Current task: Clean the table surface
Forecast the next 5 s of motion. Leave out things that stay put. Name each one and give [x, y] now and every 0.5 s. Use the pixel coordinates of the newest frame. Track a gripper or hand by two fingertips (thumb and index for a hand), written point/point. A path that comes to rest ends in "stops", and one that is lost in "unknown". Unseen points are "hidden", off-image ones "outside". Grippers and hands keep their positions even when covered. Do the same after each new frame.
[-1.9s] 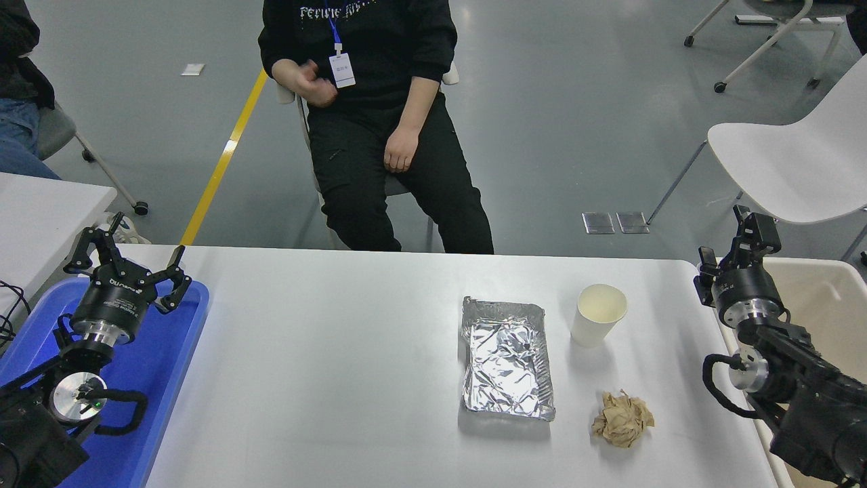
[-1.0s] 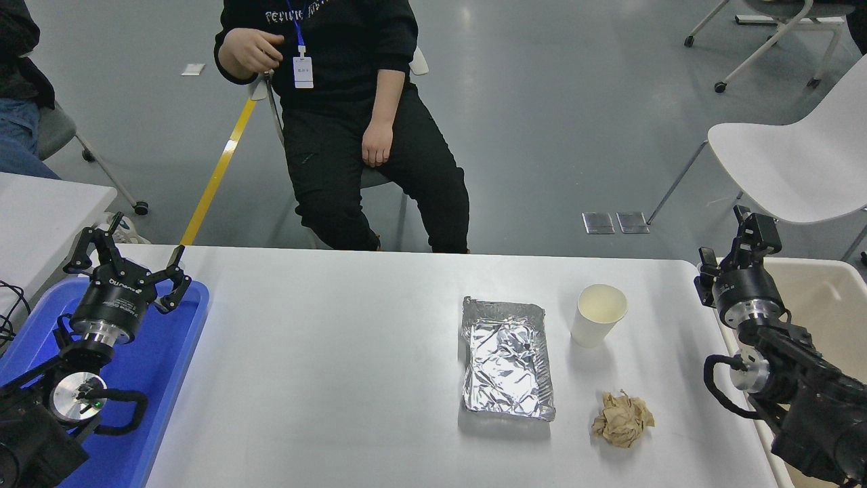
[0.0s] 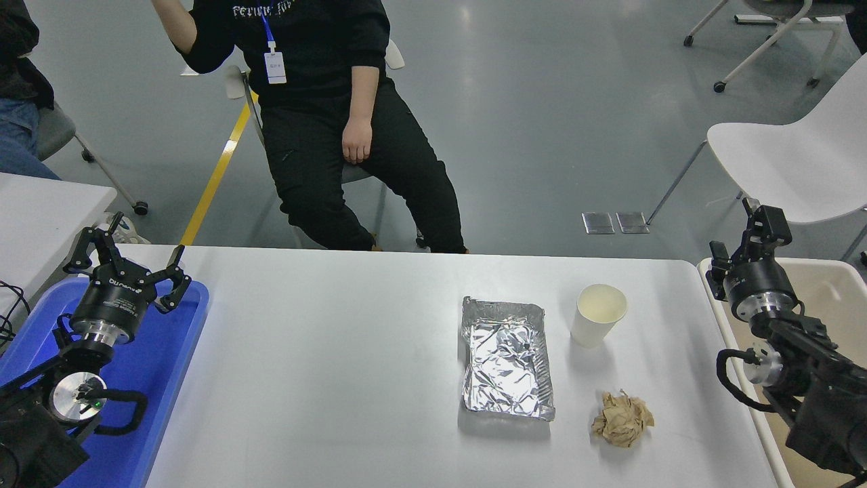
white paper cup: [597, 314] [597, 314] [597, 314] [597, 314] [597, 314] [597, 314] [597, 314] [597, 314] [597, 316] [595, 310] [602, 292]
right gripper: [714, 244]/[746, 201] [686, 225]/[692, 179] [680, 229]/[680, 181] [694, 204]/[688, 157] [626, 241]/[637, 229] [594, 287]/[601, 278] [592, 297]/[595, 290] [592, 309]/[590, 300] [604, 318]/[598, 305] [614, 317]/[606, 304] [619, 299]/[612, 288]
left hand: outside [291, 115]/[289, 131] [302, 126]/[301, 141] [292, 126]/[291, 140] [271, 125]/[270, 140] [257, 125]/[256, 140] [250, 127]/[248, 142] [251, 124]/[249, 140] [246, 118]/[243, 134] [238, 113]/[235, 129] [244, 116]/[241, 131]
right hand: [343, 155]/[349, 164] [339, 156]/[345, 165] [337, 153]/[344, 163] [326, 155]/[333, 164] [303, 156]/[312, 164] [290, 156]/[298, 165] [284, 156]/[291, 165] [284, 154]/[292, 164] [279, 152]/[287, 161] [272, 149]/[279, 159] [280, 152]/[287, 161]

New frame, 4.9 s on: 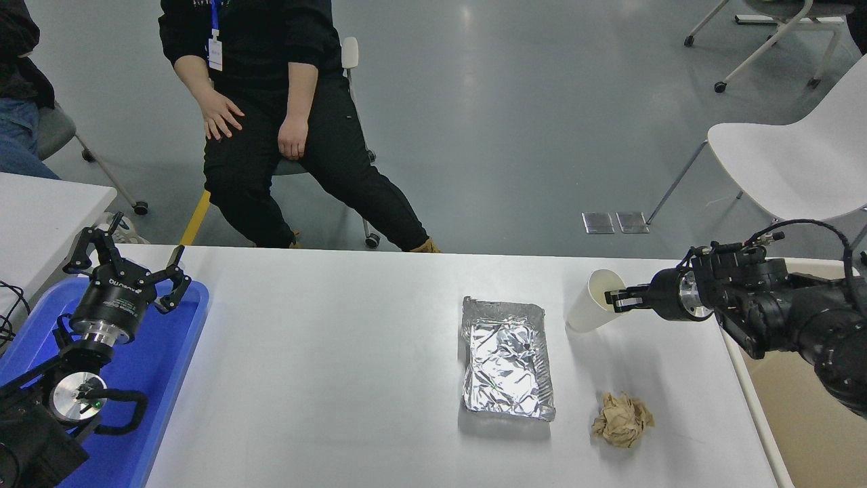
white paper cup: [596, 301] [626, 256] [679, 209] [767, 186] [845, 223] [860, 273] [846, 339] [841, 359] hidden hidden hidden
right gripper: [614, 308]/[606, 296] [641, 266]/[636, 255] [693, 223]/[691, 213] [781, 205]/[783, 194] outside outside [853, 359]/[853, 346] [849, 364]/[847, 352] [847, 347]/[866, 340] [846, 258]/[866, 250] [861, 155]/[865, 145]
left hand: [244, 114]/[241, 129] [246, 123]/[243, 139] [246, 129]/[242, 146] [243, 119]/[239, 139] [243, 110]/[241, 129] [239, 110]/[237, 128] stops
right hand: [279, 150]/[286, 160] [282, 156]/[289, 166] [285, 156]/[293, 166] [319, 143]/[326, 152] [363, 131]/[370, 140] stops

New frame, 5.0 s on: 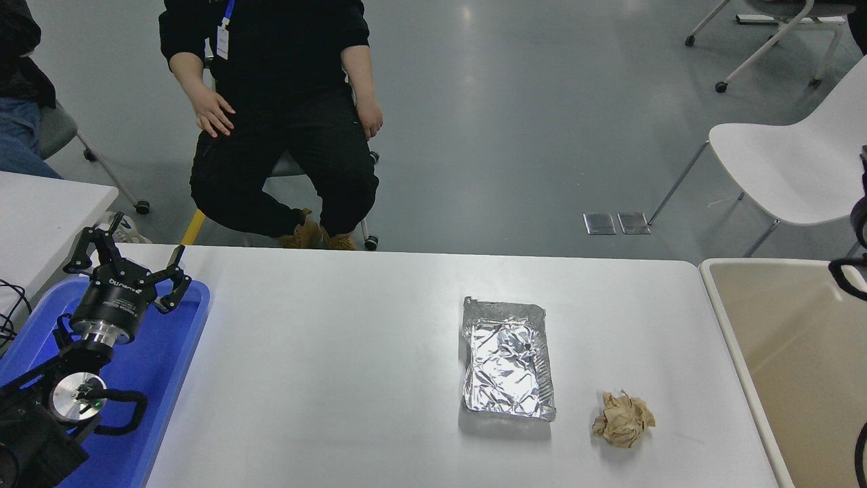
right gripper: [862, 156]/[866, 146] [813, 122]/[859, 61] [760, 119]/[822, 68] [743, 183]/[803, 141] [726, 225]/[784, 188] [728, 227]/[785, 191] [731, 212]/[781, 172] [694, 225]/[696, 180] [647, 234]/[648, 214] [589, 264]/[589, 254] [556, 289]/[549, 276]
left hand: [232, 107]/[230, 127] [230, 106]/[225, 122] [102, 6]/[87, 11] [183, 63]/[173, 85] [218, 111]/[214, 126] stops

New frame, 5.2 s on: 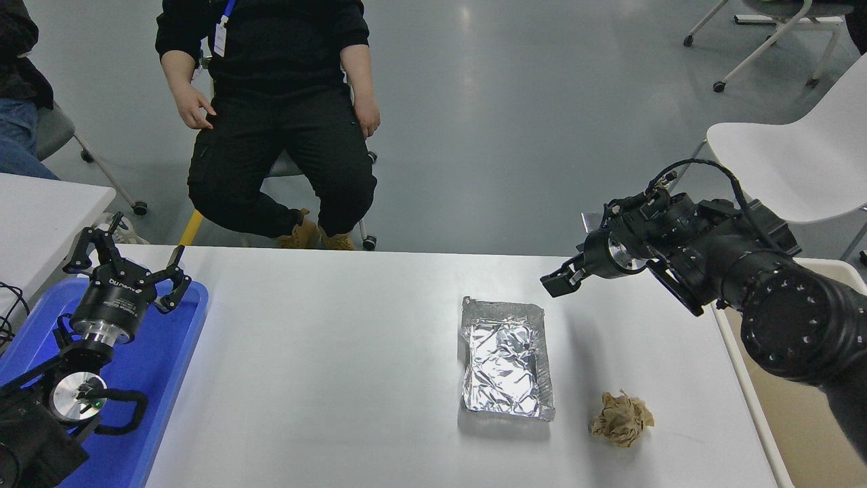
aluminium foil tray: [507, 359] [507, 359] [507, 359] [507, 359] [508, 358] [529, 373] [532, 380] [513, 359] [507, 283] [575, 190] [671, 138]
right gripper: [551, 294]/[542, 279] [540, 319]/[530, 305] [535, 340]/[526, 326] [535, 355]/[524, 341] [540, 361]/[527, 347] [546, 360]/[534, 347] [544, 356]/[532, 344] [529, 335]/[519, 323] [529, 265]/[520, 254] [605, 184]/[597, 174] [703, 147]/[697, 139]

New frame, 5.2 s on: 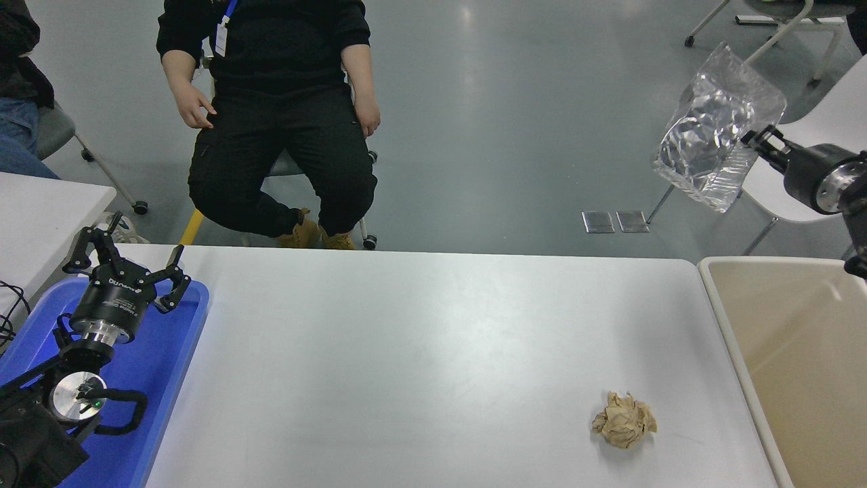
aluminium foil tray: [719, 129] [830, 148] [859, 199] [863, 249] [854, 307] [842, 330] [833, 343] [769, 388] hidden hidden hidden
right gripper: [750, 145]/[745, 137] outside outside outside outside outside outside outside outside outside [845, 131]/[866, 108]
right hand: [360, 129]/[366, 137] [359, 127]/[365, 135] [334, 79]/[341, 87] [329, 94]/[337, 103] [328, 94]/[336, 103] [328, 94]/[336, 103] [328, 94]/[336, 103] [328, 94]/[336, 103] [328, 94]/[336, 103] [328, 94]/[336, 103] [332, 50]/[343, 65]

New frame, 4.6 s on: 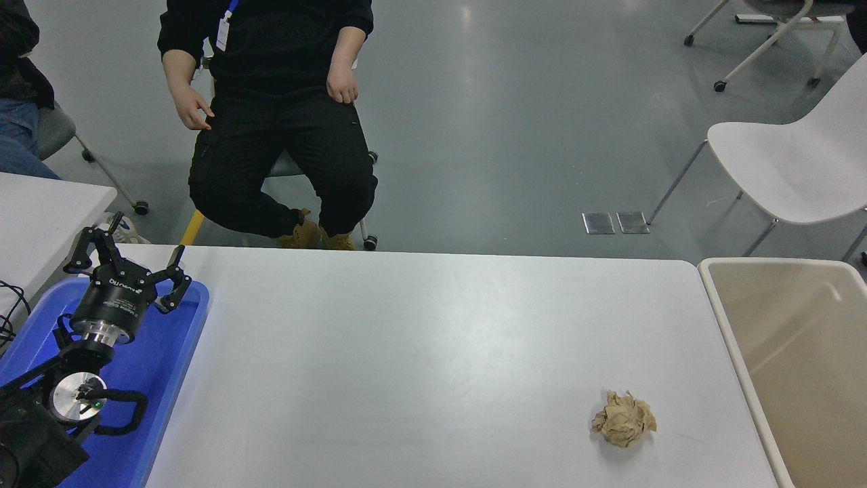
right gripper: outside [843, 130]/[865, 106] [764, 75]/[835, 18] [722, 135]/[785, 88] [703, 175]/[762, 133] [728, 182]/[784, 137] [760, 171]/[799, 118] [694, 219]/[716, 193] [636, 281]/[648, 278] [610, 376]/[632, 382] [609, 427]/[628, 434]
right hand: [328, 94]/[336, 103] [333, 42]/[344, 58] outside outside outside outside outside outside outside outside outside

